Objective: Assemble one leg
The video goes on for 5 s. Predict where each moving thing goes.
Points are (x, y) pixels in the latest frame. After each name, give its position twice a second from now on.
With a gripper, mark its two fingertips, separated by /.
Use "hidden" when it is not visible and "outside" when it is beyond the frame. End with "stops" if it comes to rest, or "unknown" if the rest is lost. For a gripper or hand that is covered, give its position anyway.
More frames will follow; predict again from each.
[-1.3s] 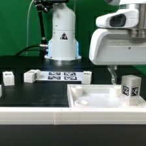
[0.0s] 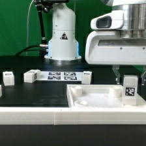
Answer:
white table leg with tags: (130, 90) (130, 90) (131, 90) (131, 91) (131, 91) (131, 91) (131, 91) (131, 91) (130, 91) (127, 90) (120, 90)
white square tabletop: (105, 99) (105, 99) (105, 99) (105, 99) (105, 99) (105, 99) (105, 99) (105, 99) (105, 98) (101, 97) (96, 96)
gripper: (124, 84)/(137, 84) (125, 83)/(137, 85) (126, 83)/(135, 86) (119, 81)/(144, 87) (118, 83)/outside (121, 85)/outside (121, 87)/(143, 83) (127, 86)/(137, 84) (126, 85)/(138, 85) (124, 84)/(137, 86) (117, 83)/(130, 86)

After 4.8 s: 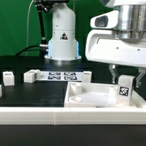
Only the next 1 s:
white table leg with tags: (125, 90) (114, 89) (112, 89)
white square tabletop: (99, 97) (91, 94) (89, 95)
gripper: (120, 84)/(134, 86) (111, 82)/(122, 85) (103, 80)/(121, 87)

